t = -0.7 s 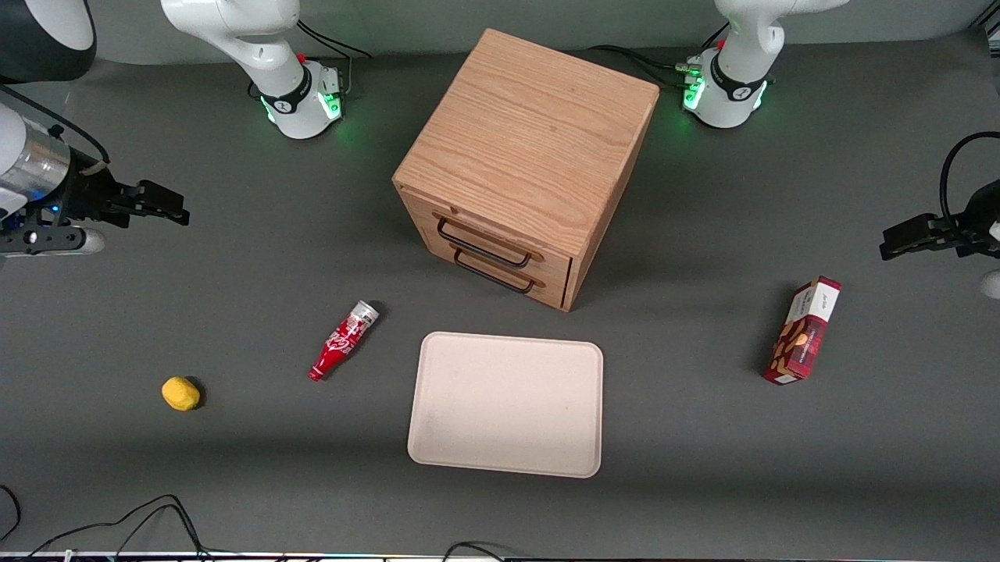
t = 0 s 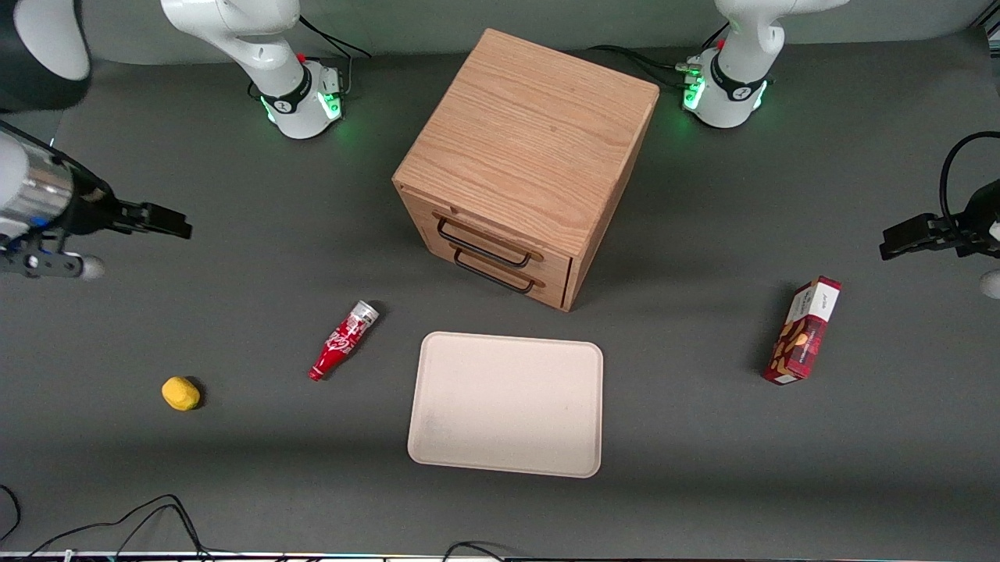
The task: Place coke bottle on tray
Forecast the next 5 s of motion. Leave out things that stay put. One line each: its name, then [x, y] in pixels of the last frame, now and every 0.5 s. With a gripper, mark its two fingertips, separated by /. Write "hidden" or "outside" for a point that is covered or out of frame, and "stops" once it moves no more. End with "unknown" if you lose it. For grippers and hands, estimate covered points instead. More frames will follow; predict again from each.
red coke bottle: [344, 339] [344, 339] [344, 339] [344, 339] [344, 339] [344, 339] [344, 339] [343, 341] [317, 333] [286, 322] [241, 297]
gripper: [137, 229]/[190, 233] [239, 299]/[286, 313] [304, 330]/[340, 356] [319, 329]/[350, 356] [325, 325]/[353, 352] [333, 328]/[359, 355] [333, 329]/[359, 356] [339, 336]/[355, 352] [335, 336]/[351, 352] [278, 314]/[298, 332] [224, 286]/[249, 304]

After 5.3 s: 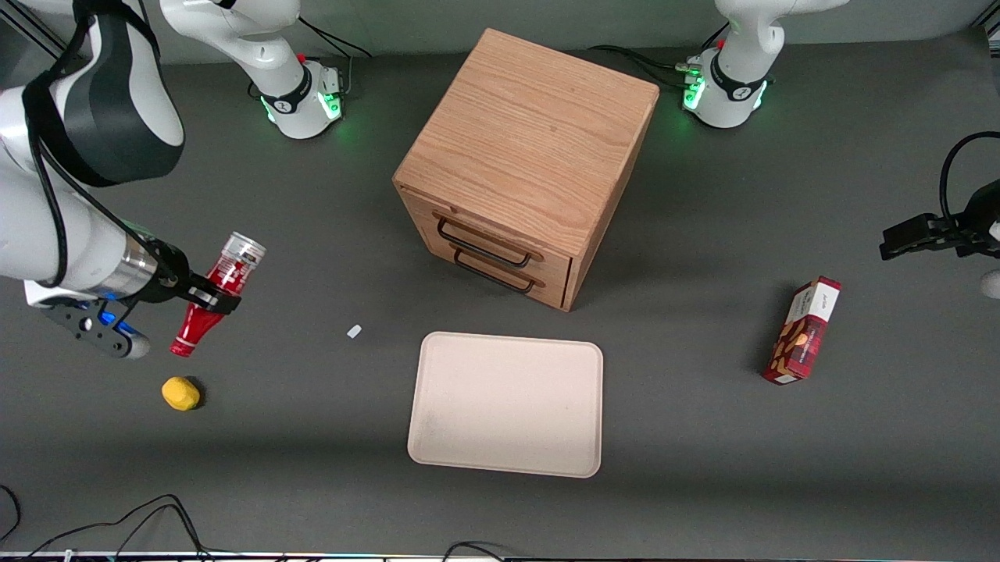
red coke bottle: [219, 292] [320, 352] [402, 386] [424, 394] [427, 398] [433, 402] [443, 404] [453, 405] [461, 406] [467, 407] [473, 408]
gripper: [209, 288]/[236, 303] [305, 348]/[333, 357] [392, 386]/[418, 391] [413, 392]/[438, 396] [415, 398]/[439, 402] [405, 397]/[446, 404] [405, 398]/[446, 404] [405, 399]/[446, 405] [398, 398]/[440, 405] [344, 392]/[387, 402] [231, 338]/[280, 346]

